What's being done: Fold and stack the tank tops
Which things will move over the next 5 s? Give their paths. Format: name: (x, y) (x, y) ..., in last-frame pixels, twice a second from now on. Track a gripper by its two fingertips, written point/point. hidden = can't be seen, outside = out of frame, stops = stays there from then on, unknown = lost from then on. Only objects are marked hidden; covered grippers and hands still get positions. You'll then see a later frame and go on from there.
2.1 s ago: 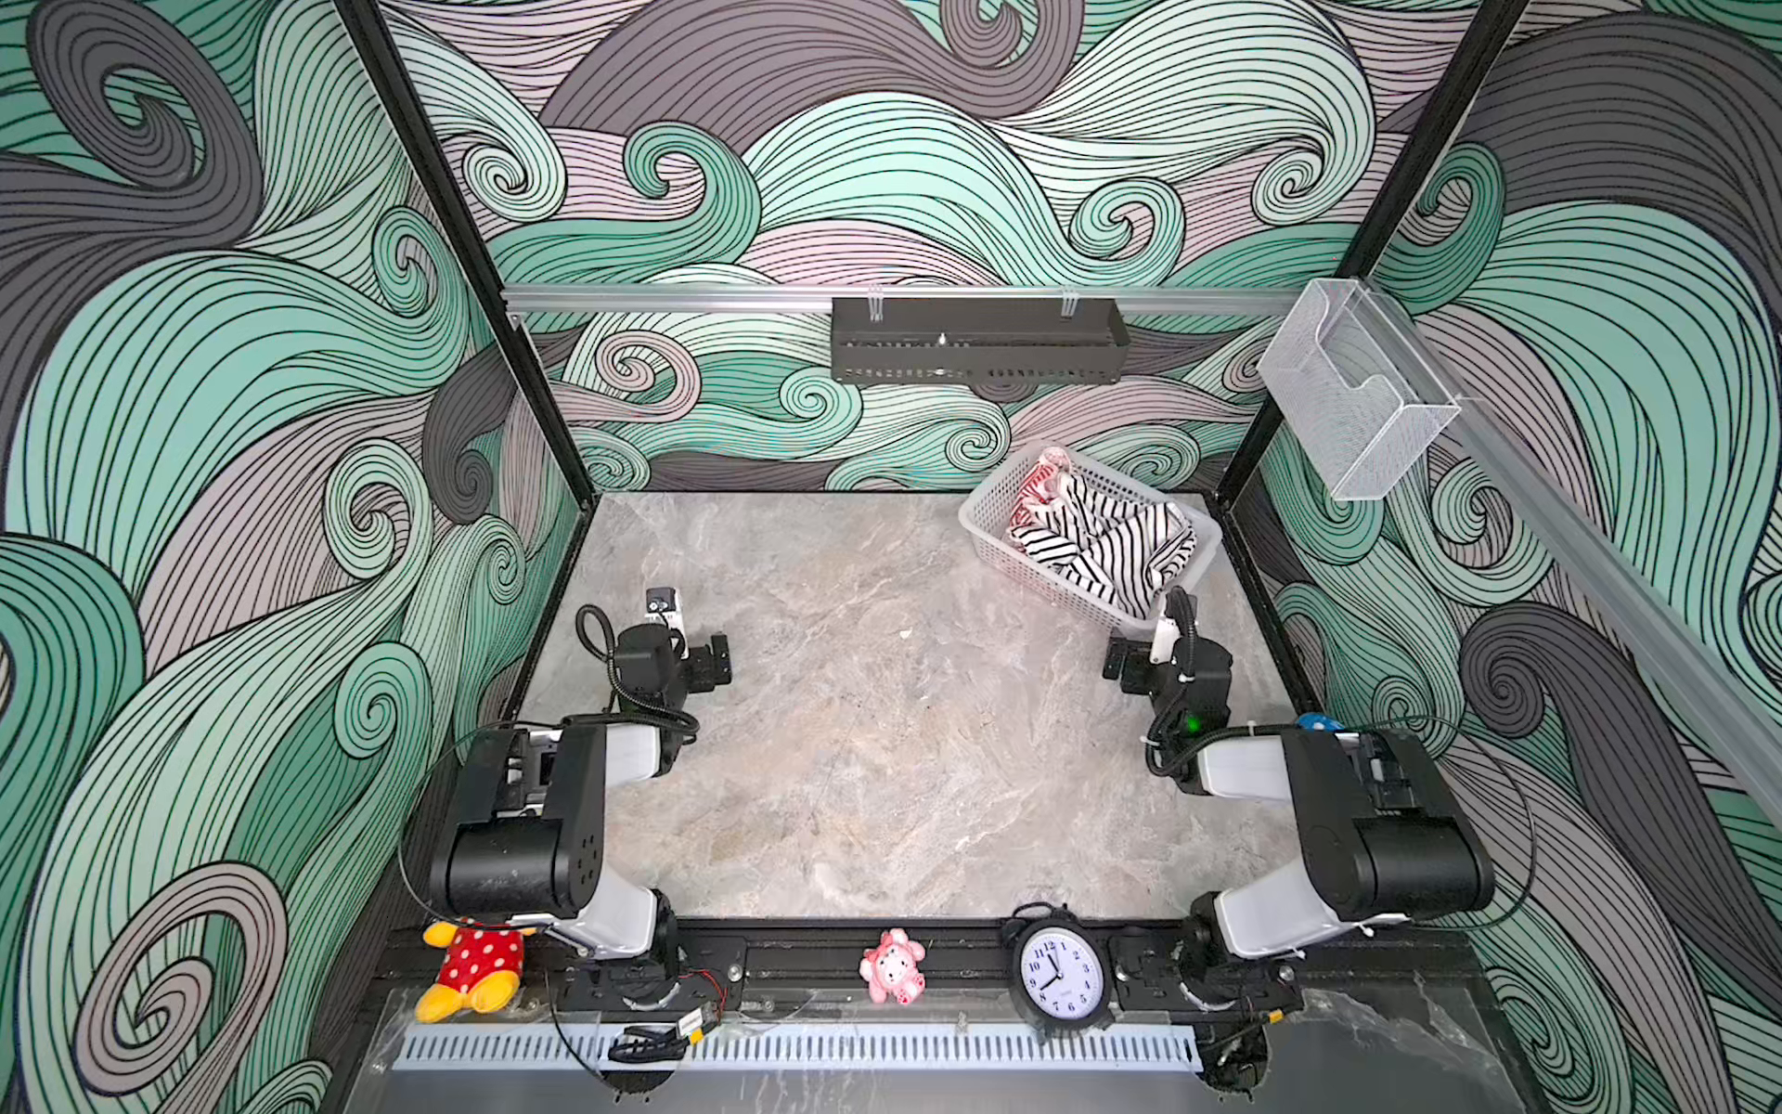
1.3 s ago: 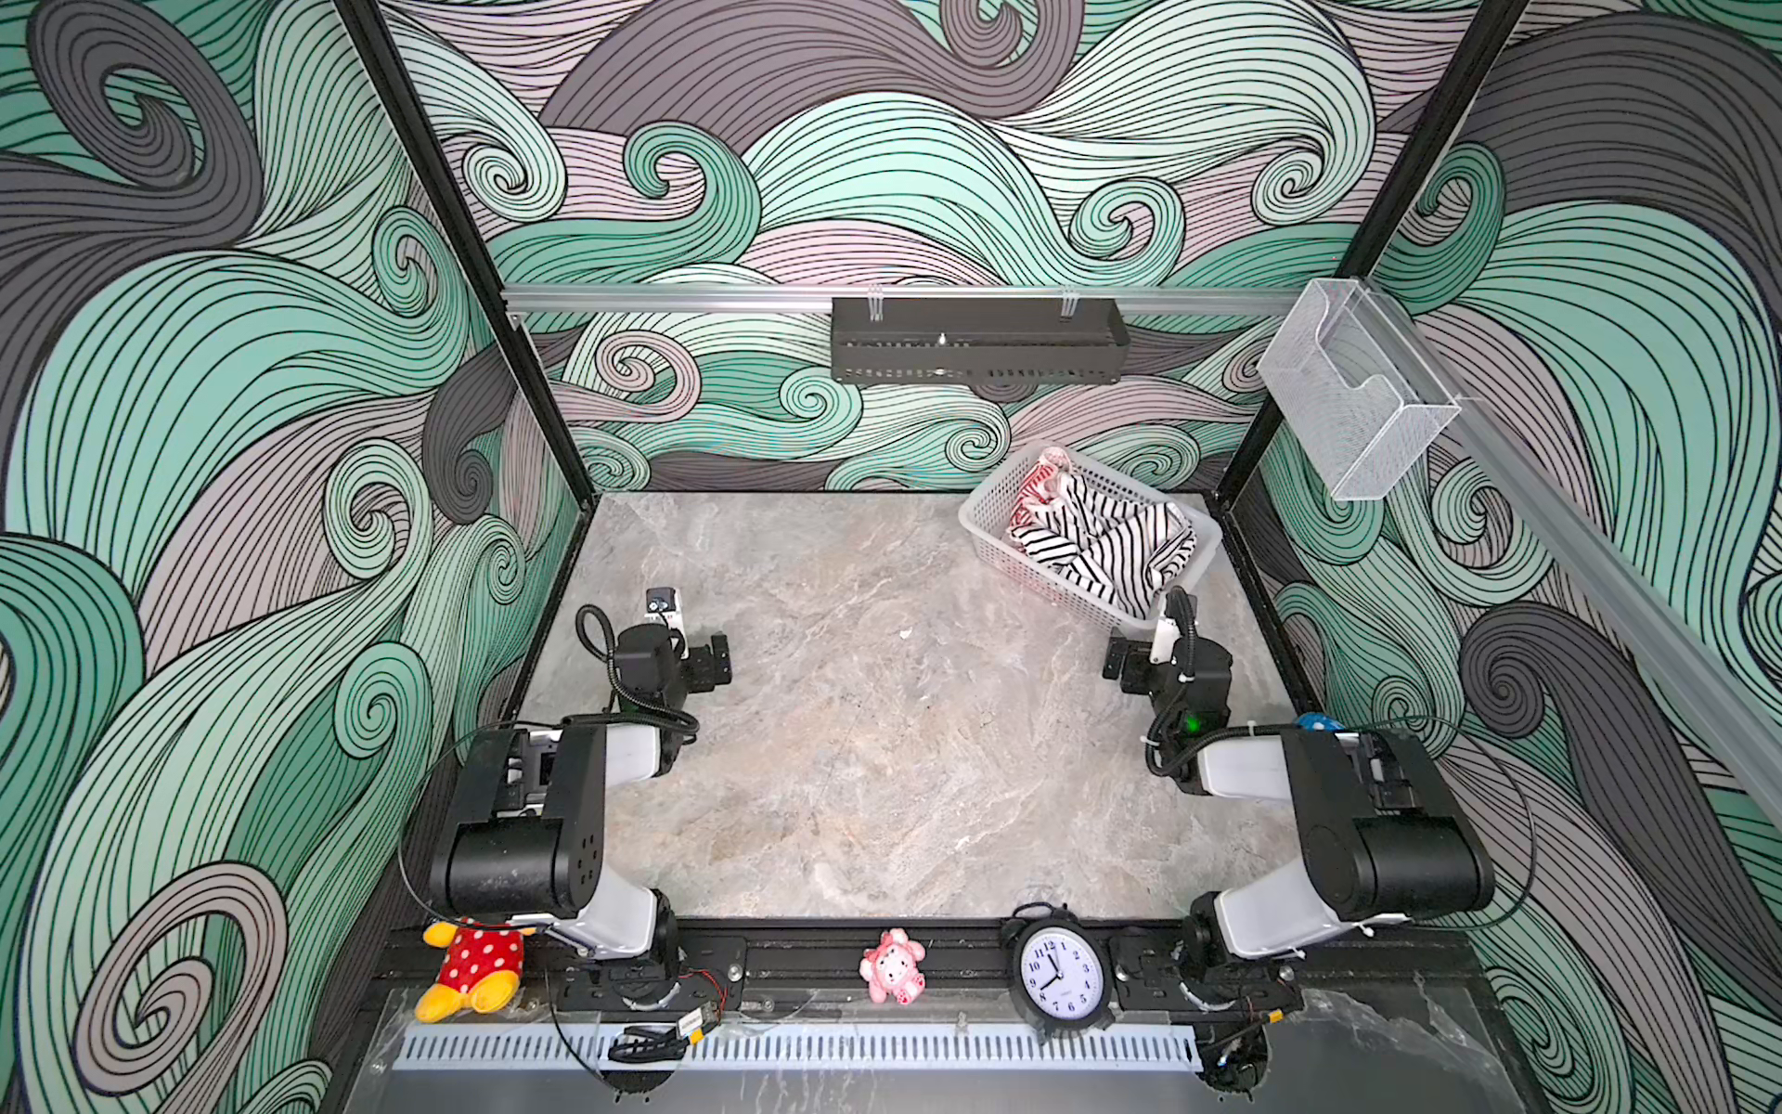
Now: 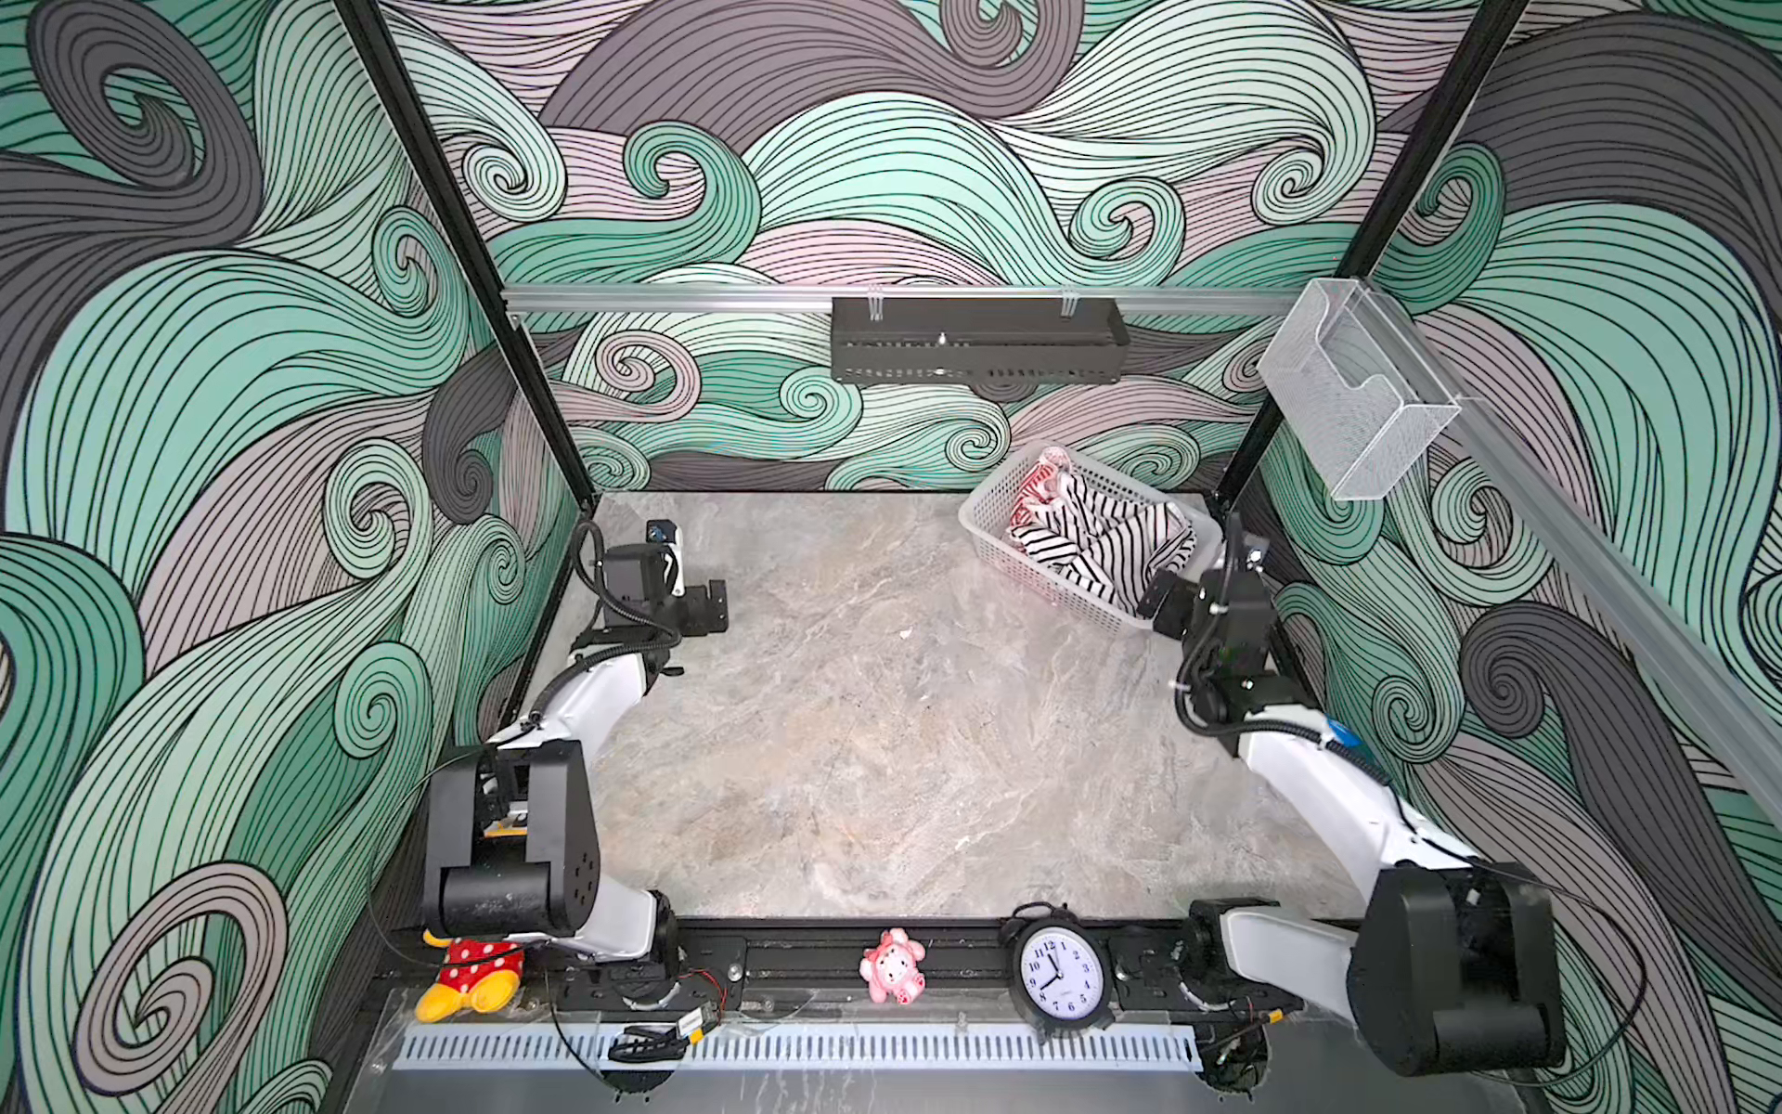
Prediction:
black and white striped tank top: (1103, 540) (1103, 540) (1103, 540) (1111, 543) (1144, 548) (1129, 522) (1011, 471) (883, 540) (963, 642) (958, 657) (958, 657)
white plastic basket: (1089, 535) (1089, 535) (1089, 535) (1098, 539) (1133, 555) stops
red and white striped tank top: (1083, 529) (1083, 529) (1083, 529) (1092, 533) (1128, 548) (1137, 554) stops
robot's left gripper: (655, 596)/(719, 593) (666, 632)/(729, 636) (657, 657)/(722, 662) (656, 658)/(721, 664) (656, 657)/(722, 662) (663, 655)/(728, 661) (652, 653)/(718, 656) (621, 651)/(689, 649) (680, 642)/(741, 650) (819, 629)/(867, 659) (906, 673)/(945, 714)
robot's right gripper: (1163, 572)/(1235, 598) (1122, 506)/(1176, 528) (1084, 536)/(1135, 555) (1160, 562)/(1161, 562) (1215, 577)/(1217, 578) (1162, 438)/(1164, 439) (1032, 368)/(1034, 369) (891, 452)/(893, 452) (940, 587)/(953, 588) (957, 627)/(1019, 631) (1036, 665)/(1096, 682)

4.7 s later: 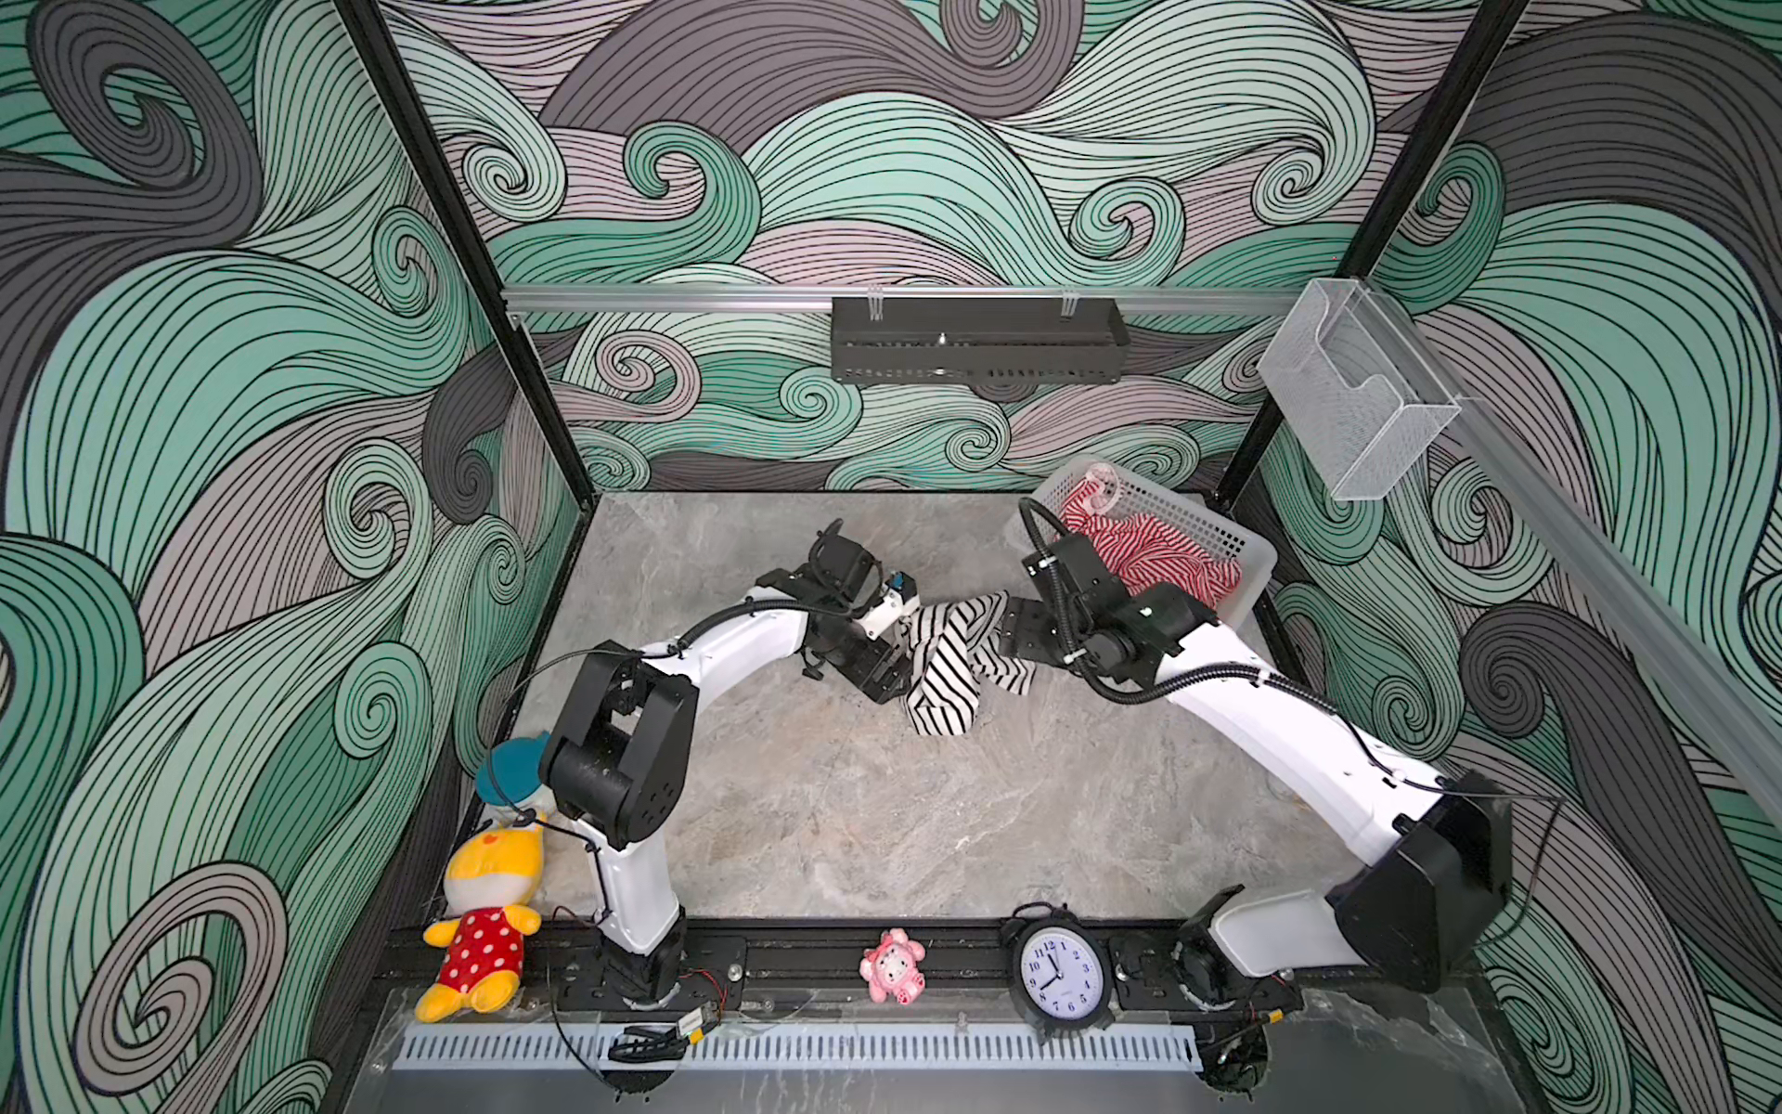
black and white striped tank top: (958, 657) (958, 657) (919, 638) (861, 628) (828, 627) (826, 633) (872, 643) (946, 679) (991, 697) (1000, 699) (984, 678)
robot's left gripper: (864, 653)/(907, 688) (927, 690)/(963, 740) (861, 657)/(862, 658) (802, 621)/(811, 631) (760, 619)/(775, 629) (814, 641)/(829, 656) (776, 619)/(794, 633) (796, 614)/(818, 632) (896, 688)/(913, 726) (940, 695)/(954, 737) (954, 698)/(958, 708)
robot's right gripper: (1005, 632)/(1067, 645) (1041, 660)/(1100, 680) (1039, 681)/(1076, 695) (903, 677)/(951, 690) (867, 685)/(903, 693) (908, 670)/(909, 670) (975, 619)/(976, 619) (1025, 615)/(1026, 614) (1123, 645)/(1123, 645) (1132, 670)/(1133, 670) (1122, 661)/(1123, 661)

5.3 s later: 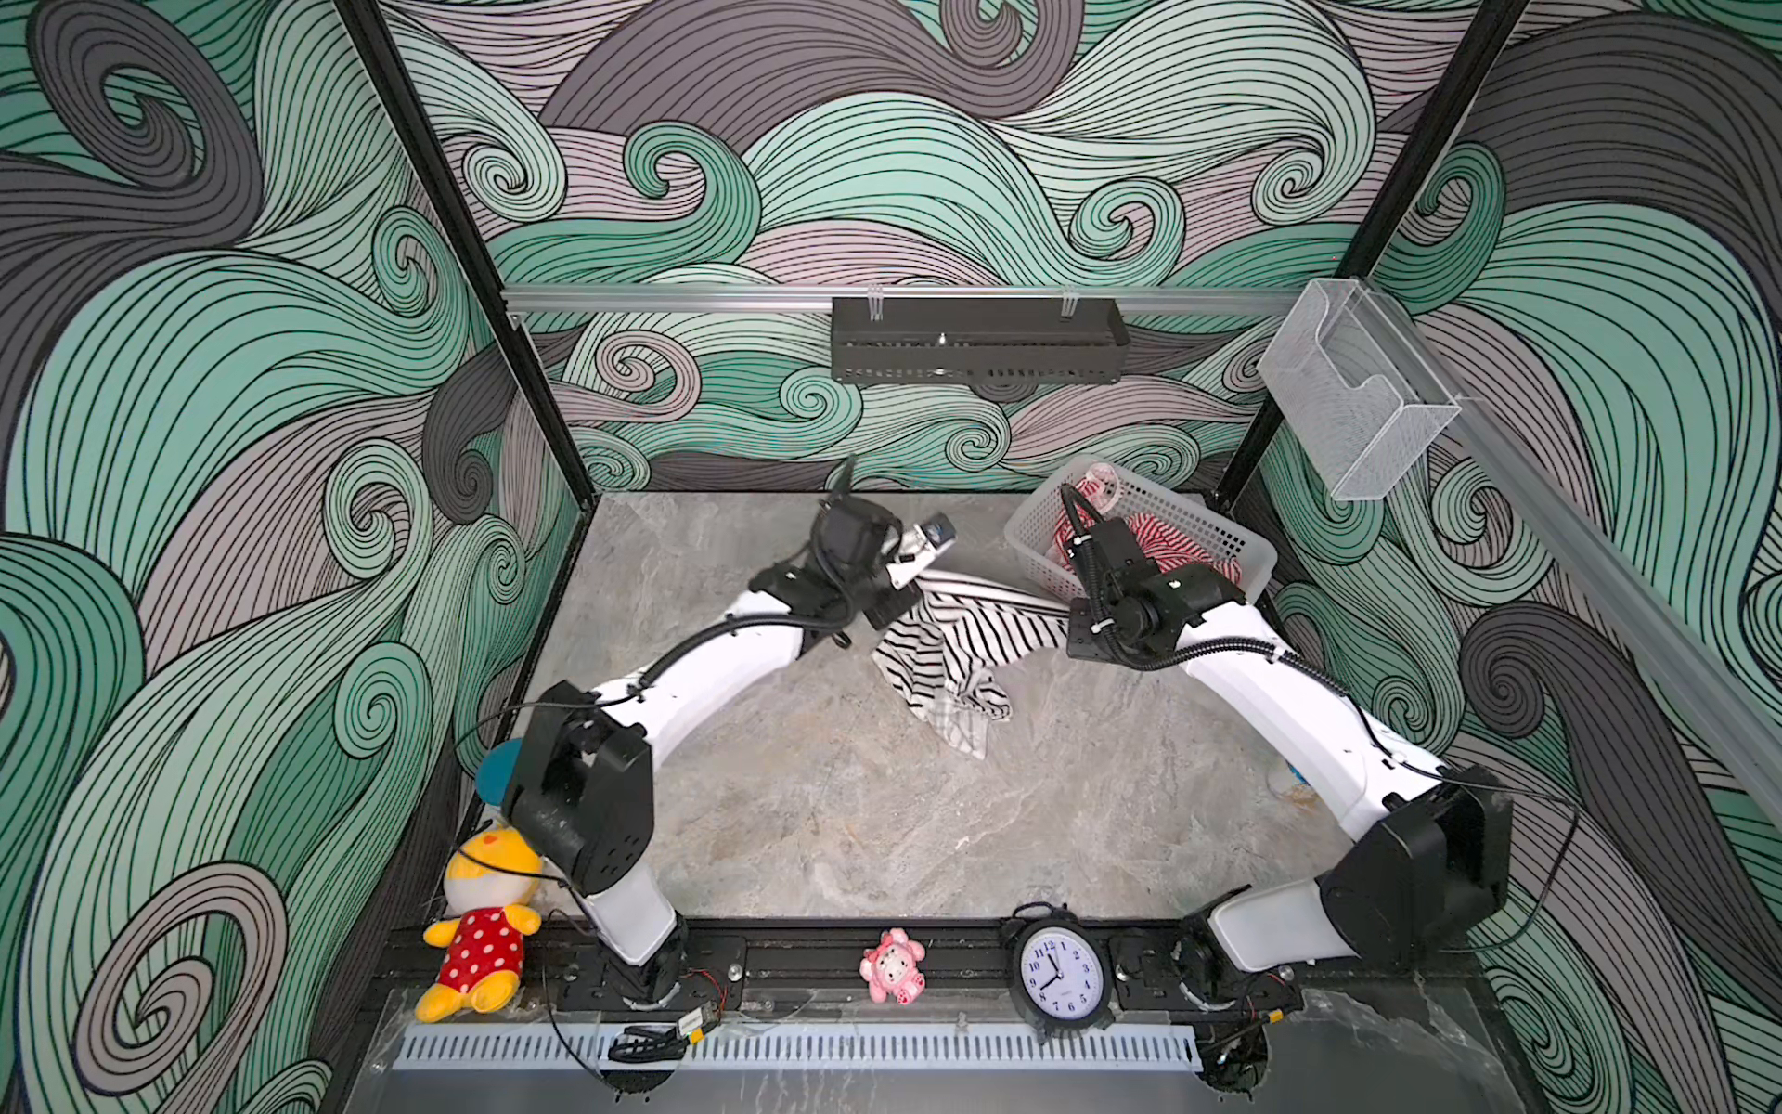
black and white striped tank top: (961, 646) (902, 656) (898, 662) (913, 652) (913, 652) (913, 652) (913, 652) (917, 647) (924, 638) (893, 581) (889, 593)
robot's left gripper: (909, 572)/(910, 572) (863, 675)/(863, 676) (862, 635)/(870, 654) (851, 665)/(870, 700) (872, 674)/(896, 706) (859, 679)/(884, 707) (847, 696)/(873, 723) (860, 702)/(873, 715) (816, 643)/(817, 643) (726, 502)/(727, 503) (620, 439)/(622, 439)
robot's right gripper: (1099, 639)/(1100, 639) (1048, 633)/(1049, 633) (1044, 633)/(1045, 633) (1054, 630)/(1055, 630) (1055, 648)/(1055, 648) (1051, 644)/(1052, 644) (1051, 643)/(1052, 643) (1052, 638)/(1053, 638) (1051, 618)/(1052, 618) (1049, 532)/(1051, 532) (1106, 499)/(1107, 498)

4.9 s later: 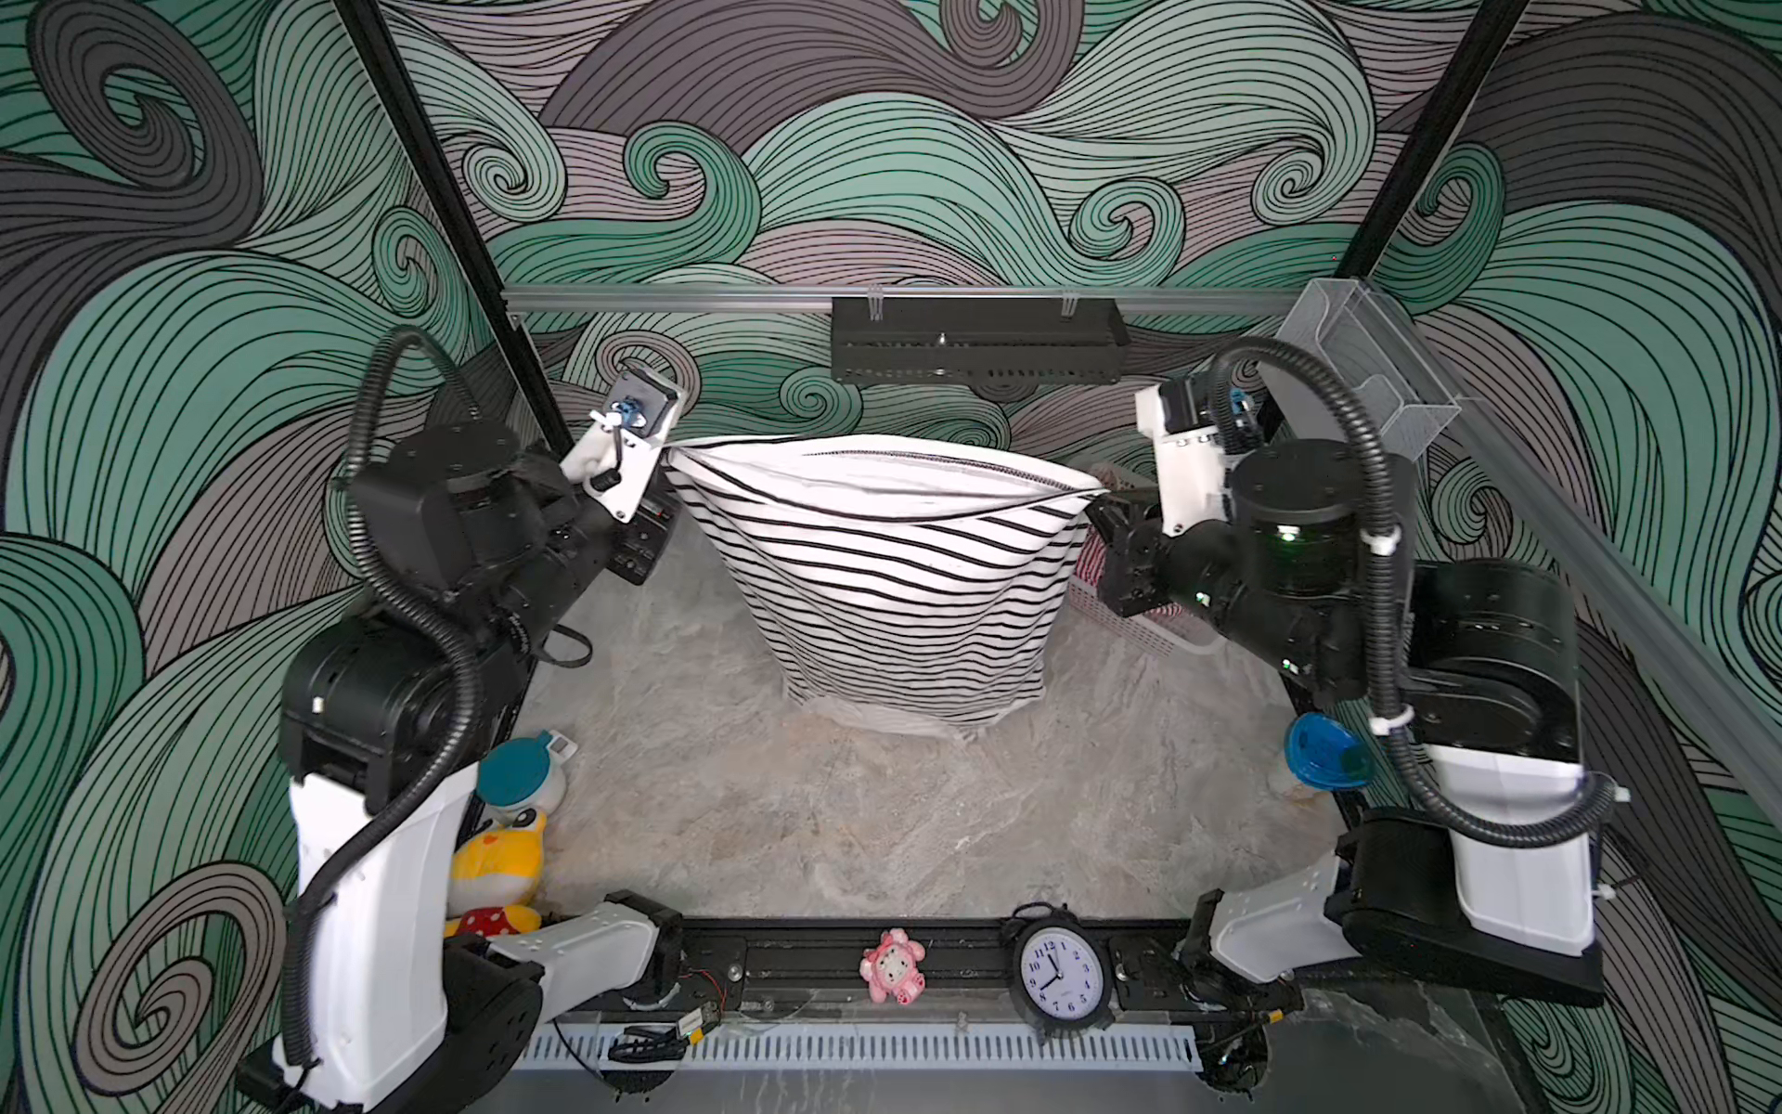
black and white striped tank top: (885, 576) (897, 639) (889, 600) (865, 471) (863, 574) (866, 615) (891, 591) (891, 631) (855, 640) (844, 498) (844, 513)
robot's left gripper: (655, 447)/(656, 447) (668, 513)/(669, 513) (743, 469)/(743, 469) (671, 394)/(671, 394) (720, 626)/(721, 627) (741, 751)/(741, 751) (704, 565)/(705, 566) (642, 506)/(643, 507) (655, 461)/(656, 461) (665, 361)/(666, 361) (643, 449)/(644, 449)
robot's right gripper: (1087, 500)/(1088, 500) (1095, 512)/(1097, 512) (1035, 462)/(1035, 462) (1017, 431)/(1018, 431) (989, 673)/(989, 673) (1010, 697)/(1010, 697) (1045, 577)/(1046, 577) (1107, 571)/(1108, 571) (1051, 482)/(1052, 482) (1005, 385)/(1006, 386) (993, 414)/(993, 415)

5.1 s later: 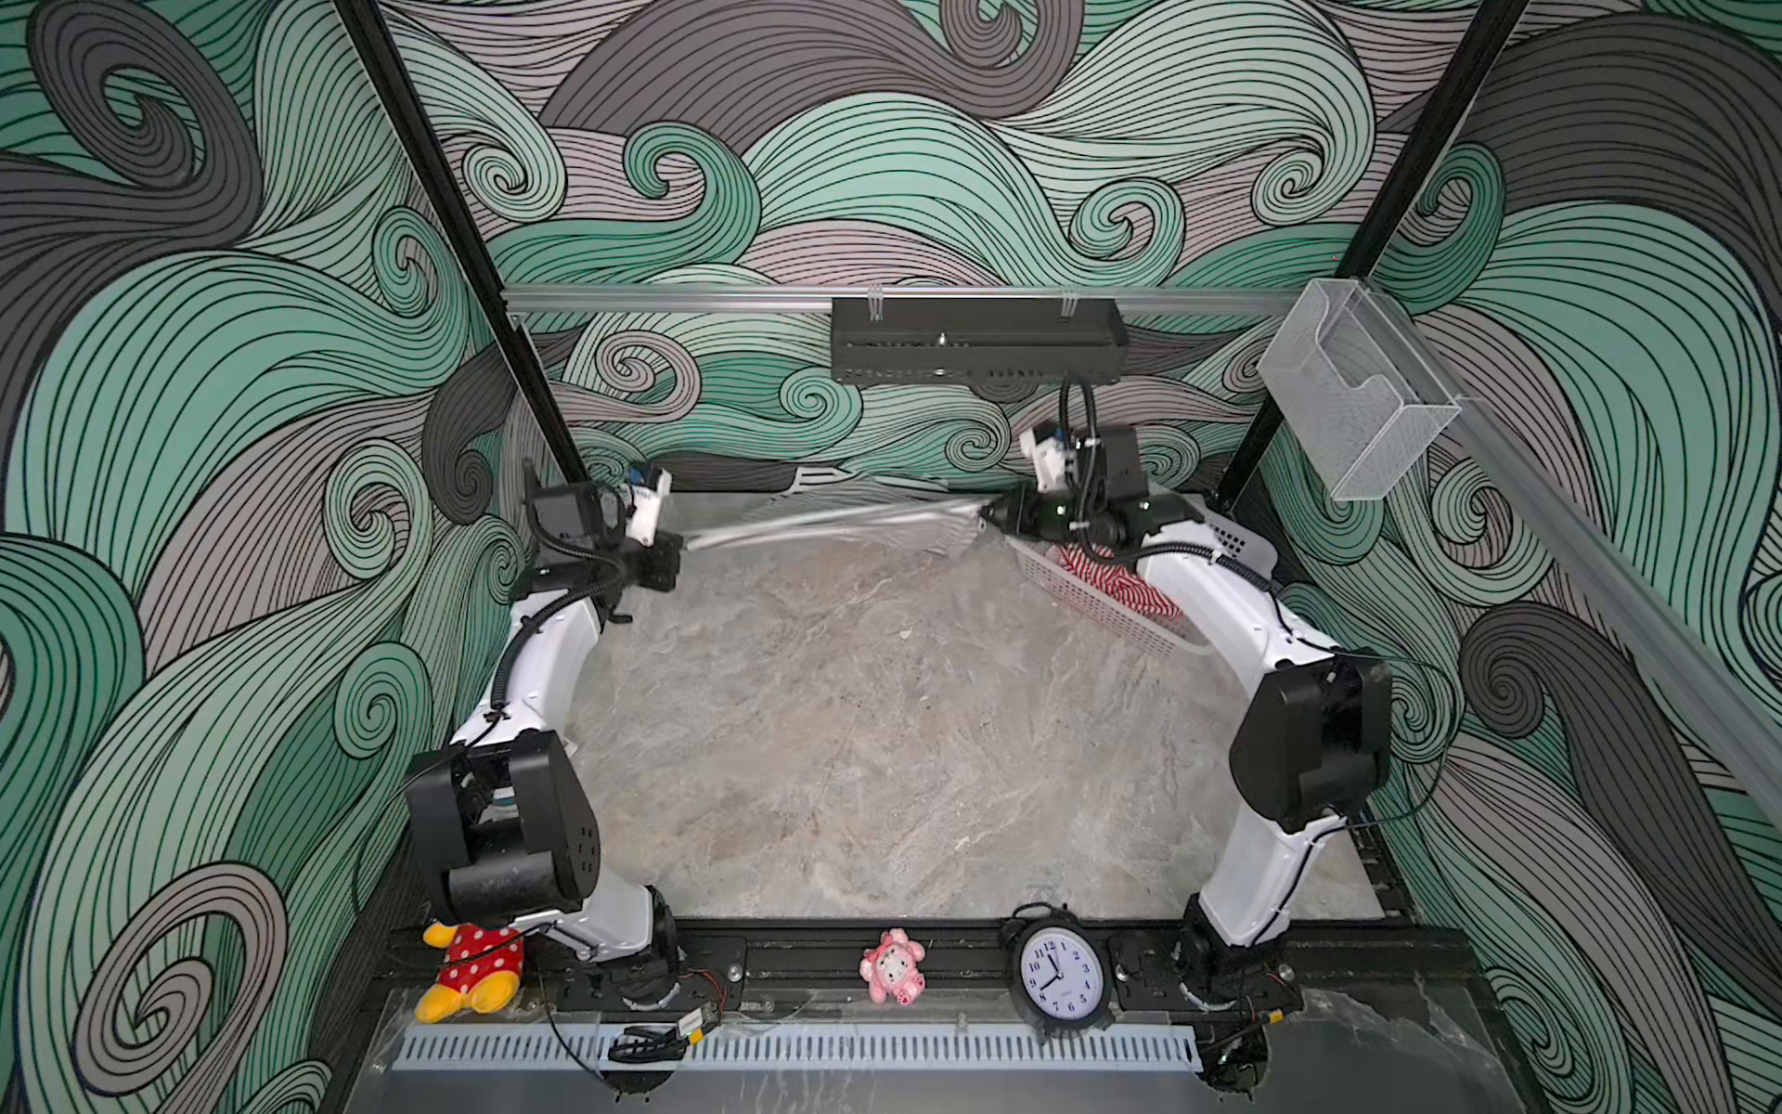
black and white striped tank top: (844, 521) (869, 610) (867, 649) (860, 682) (860, 682) (858, 687) stops
robot's left gripper: (675, 544)/(676, 544) (727, 701)/(728, 701) (722, 781)/(722, 782) (700, 719)/(717, 748) (769, 594)/(787, 610) (748, 612)/(764, 629) (720, 716)/(733, 734) (737, 629)/(756, 648) (760, 598)/(778, 612) (748, 617)/(764, 631) (743, 630)/(760, 643)
robot's right gripper: (986, 514)/(987, 514) (1028, 644)/(1028, 645) (1016, 715)/(1031, 716) (991, 736)/(1017, 739) (941, 764)/(949, 765) (982, 754)/(996, 754) (980, 593)/(994, 593) (910, 651)/(942, 641) (920, 729)/(947, 722) (945, 736)/(973, 728) (1036, 723)/(1068, 714)

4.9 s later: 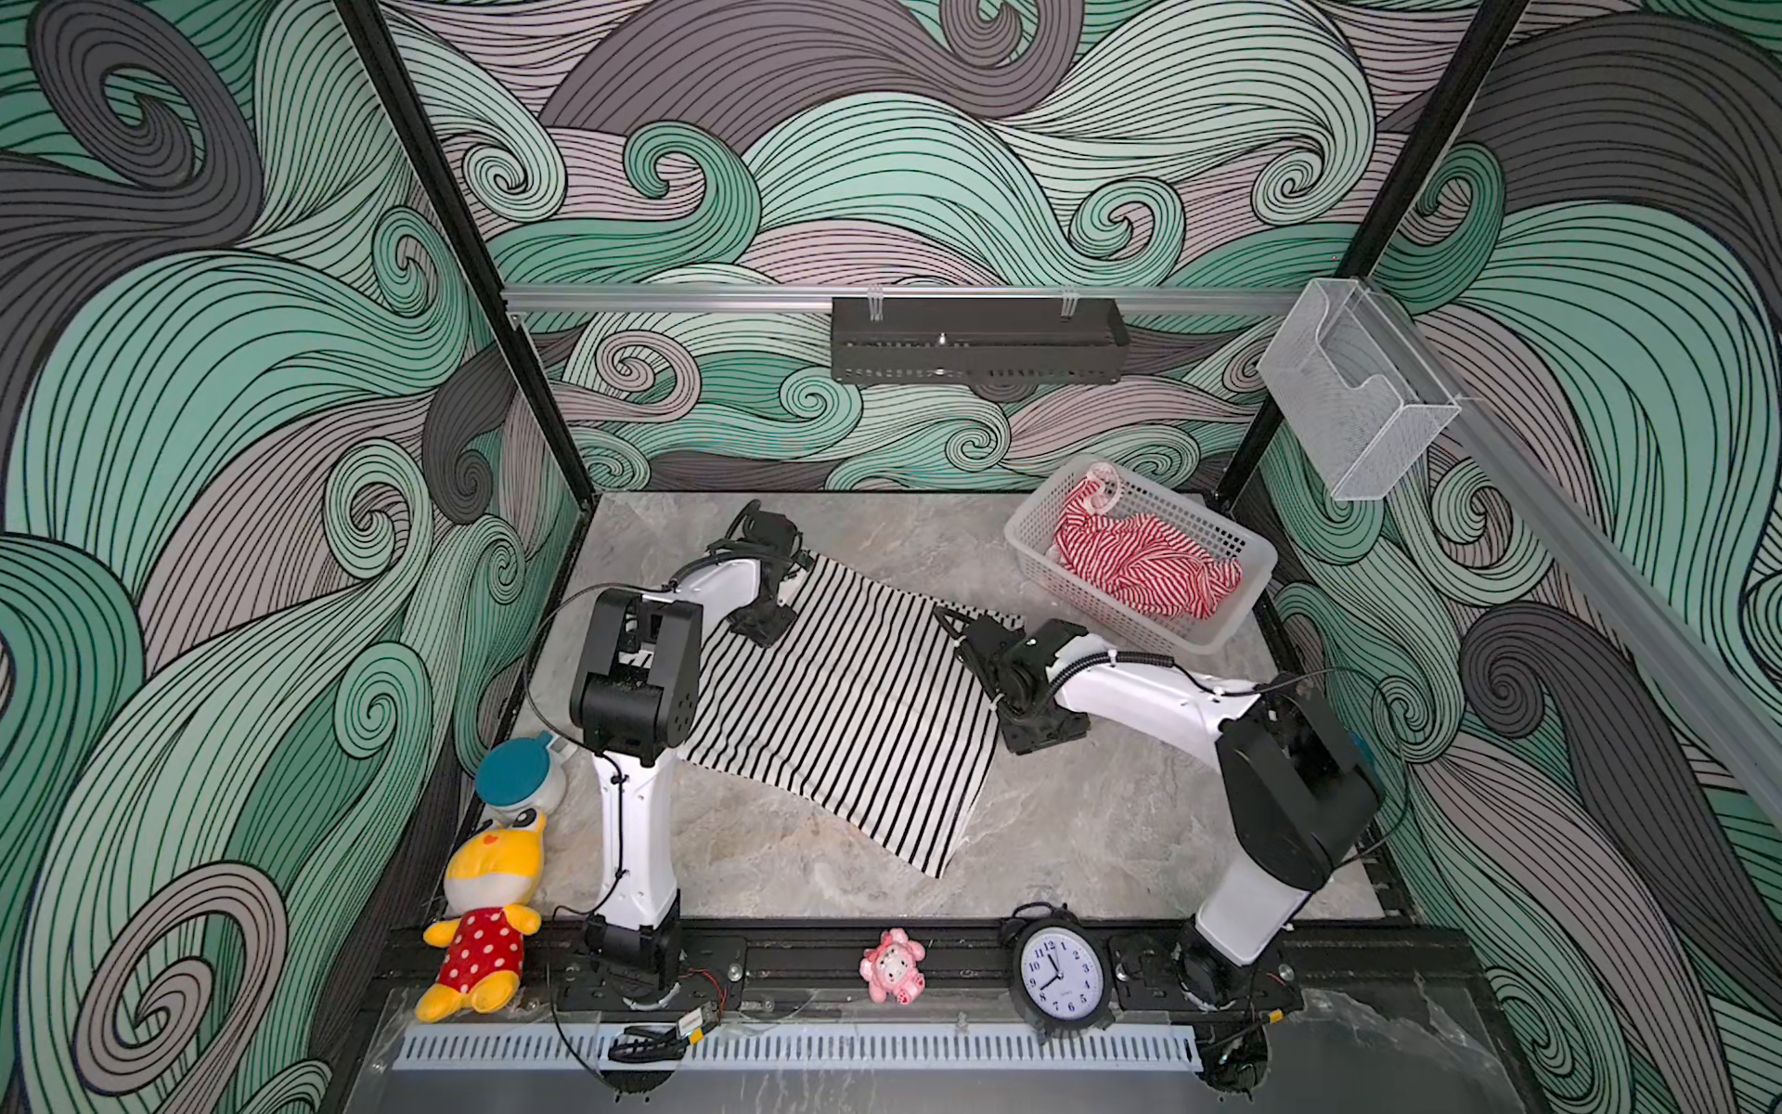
robot's left gripper: (745, 622)/(762, 636) (737, 648)/(755, 662) (738, 656)/(756, 670) (748, 669)/(765, 685) (738, 636)/(764, 655) (735, 717)/(754, 744) (743, 750)/(765, 785) (748, 760)/(769, 794) stops
robot's right gripper: (1033, 737)/(1063, 728) (941, 719)/(969, 717) (949, 707)/(976, 708) (966, 674)/(994, 674) (961, 680)/(1007, 675) (989, 782)/(1019, 768) (1000, 833)/(1038, 815) (1005, 830)/(1034, 817) (1029, 823)/(1060, 820) (1018, 826)/(1037, 835) (1025, 826)/(1037, 834)

